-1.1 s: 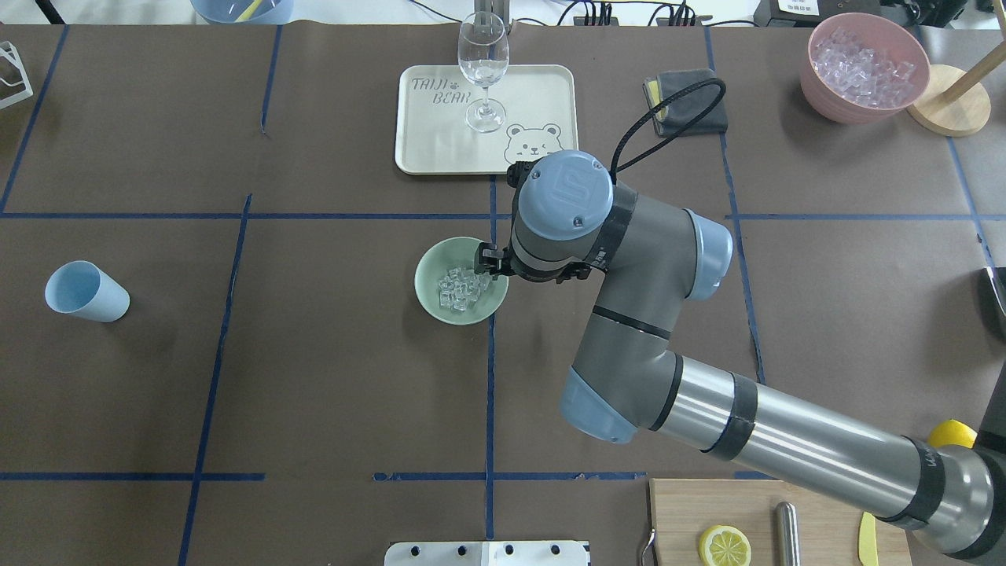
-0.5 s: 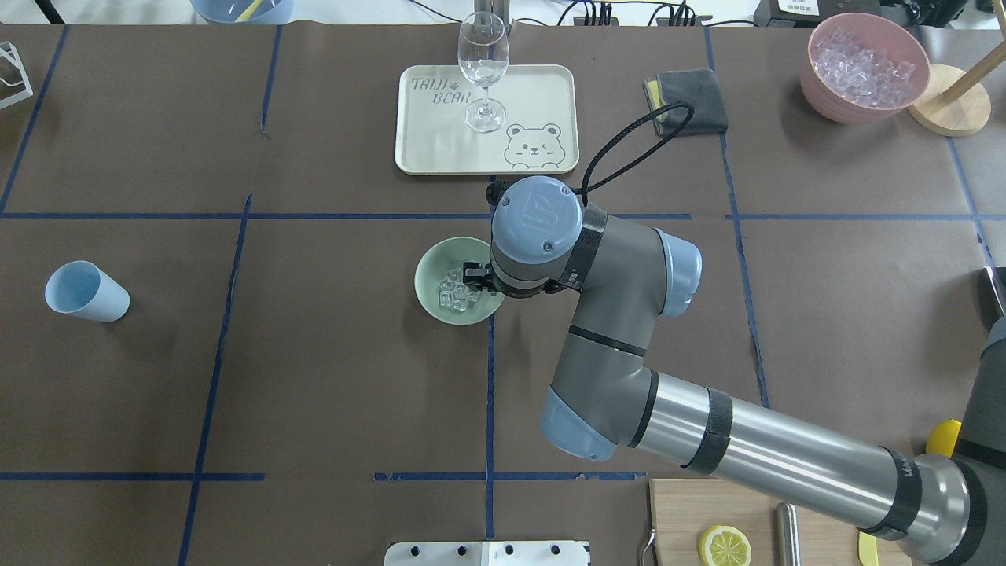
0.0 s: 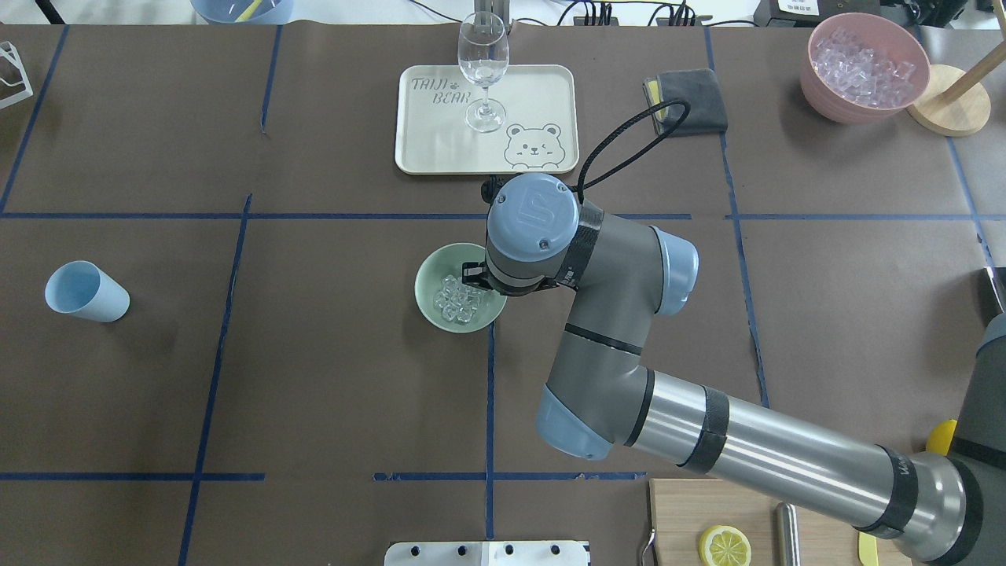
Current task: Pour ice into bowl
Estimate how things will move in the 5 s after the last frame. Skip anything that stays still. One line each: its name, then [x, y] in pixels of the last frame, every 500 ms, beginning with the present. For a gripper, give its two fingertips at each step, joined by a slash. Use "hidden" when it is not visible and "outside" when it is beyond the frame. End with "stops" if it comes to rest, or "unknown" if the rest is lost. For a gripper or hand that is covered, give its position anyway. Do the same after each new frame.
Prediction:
green bowl with ice: [461, 288] [455, 279] [501, 245] [609, 249] [730, 264] [819, 278] [834, 287] stops
robot's right gripper: [503, 289]/[508, 289] [499, 281]/[503, 281] [539, 247]/[542, 248] [666, 234]/[669, 233] [799, 251]/[801, 251] [862, 274]/[865, 274] [873, 283]/[876, 283] [873, 286]/[876, 285] [866, 283]/[873, 283] [869, 260]/[910, 257] [990, 224]/outside

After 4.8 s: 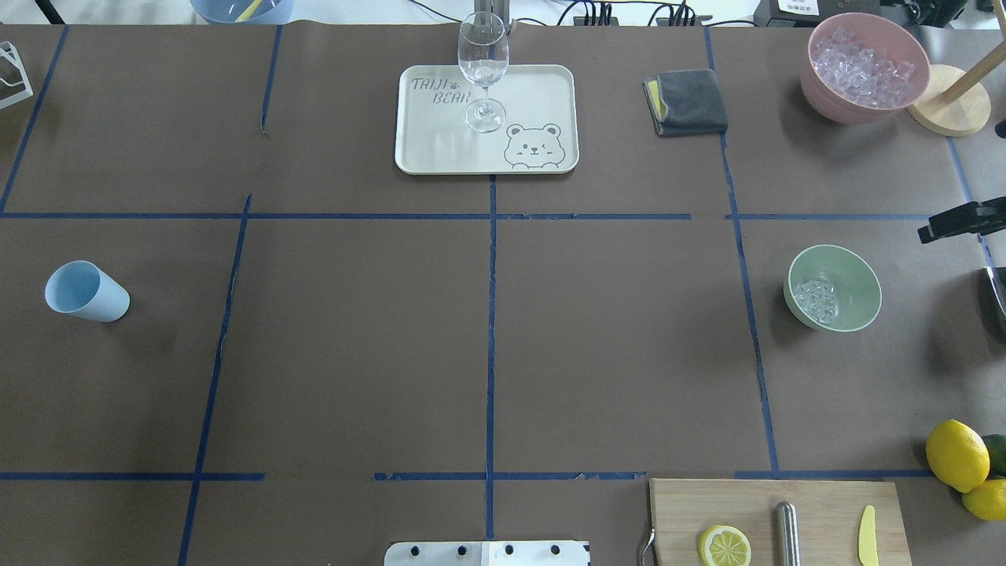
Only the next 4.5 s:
robot's right gripper: [925, 236]/[980, 228] outside outside outside outside outside outside outside stops

